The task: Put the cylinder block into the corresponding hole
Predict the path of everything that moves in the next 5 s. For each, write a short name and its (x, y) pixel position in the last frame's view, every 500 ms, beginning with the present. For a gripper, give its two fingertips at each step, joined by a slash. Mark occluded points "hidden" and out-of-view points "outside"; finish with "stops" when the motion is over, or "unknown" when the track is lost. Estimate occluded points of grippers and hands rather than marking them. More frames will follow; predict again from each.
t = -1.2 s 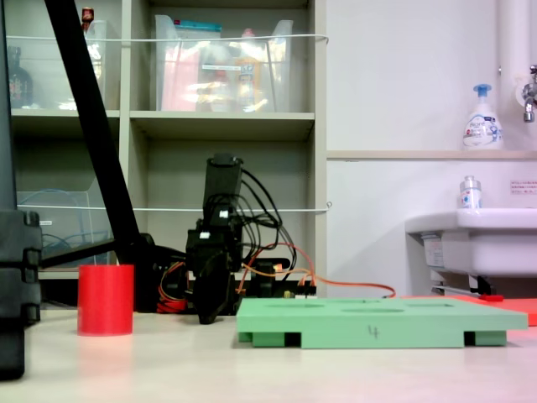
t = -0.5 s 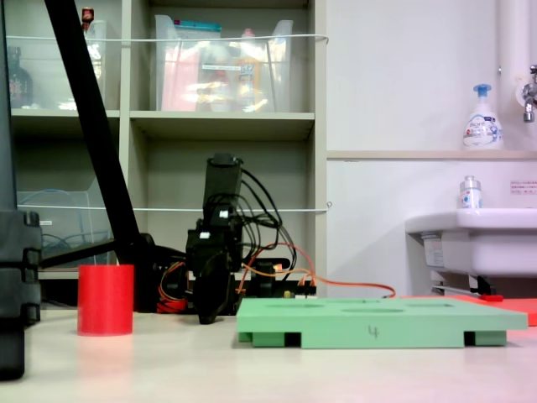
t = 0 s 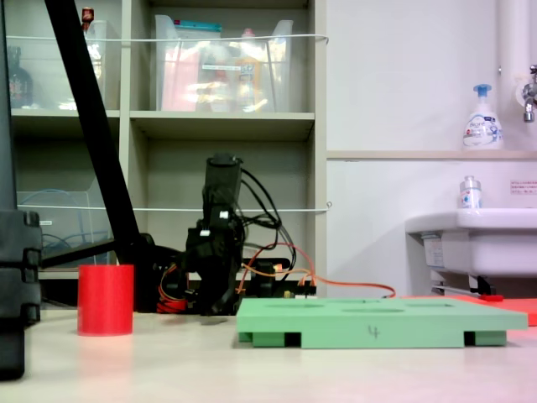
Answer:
red cylinder block: (106, 300) (106, 300) (105, 300) (103, 300) (102, 300) (96, 300) (91, 300) (118, 269) (201, 217) (291, 221) (331, 250)
black robot gripper: (200, 312)/(205, 313) (131, 250)/(138, 248) (97, 251)/(119, 249) (71, 267)/(112, 266) (45, 283)/(105, 284) (54, 285)/(104, 287) (69, 284)/(104, 286) (96, 253)/(135, 254) (177, 207)/(227, 203) (262, 216)/(323, 210) (304, 241)/(365, 236)

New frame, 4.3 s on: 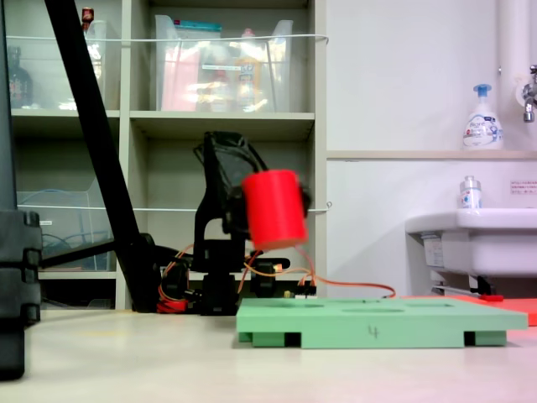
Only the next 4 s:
red cylinder block: (274, 210) (315, 238) (355, 267) (372, 296) (373, 300) stops
black robot gripper: (245, 206)/(306, 199) (287, 231)/(348, 226) (330, 257)/(390, 252) (349, 280)/(405, 275) (371, 252)/(393, 249) (313, 215)/(321, 213) (224, 282)/(229, 281) (199, 315)/(204, 315) (200, 321)/(205, 321)

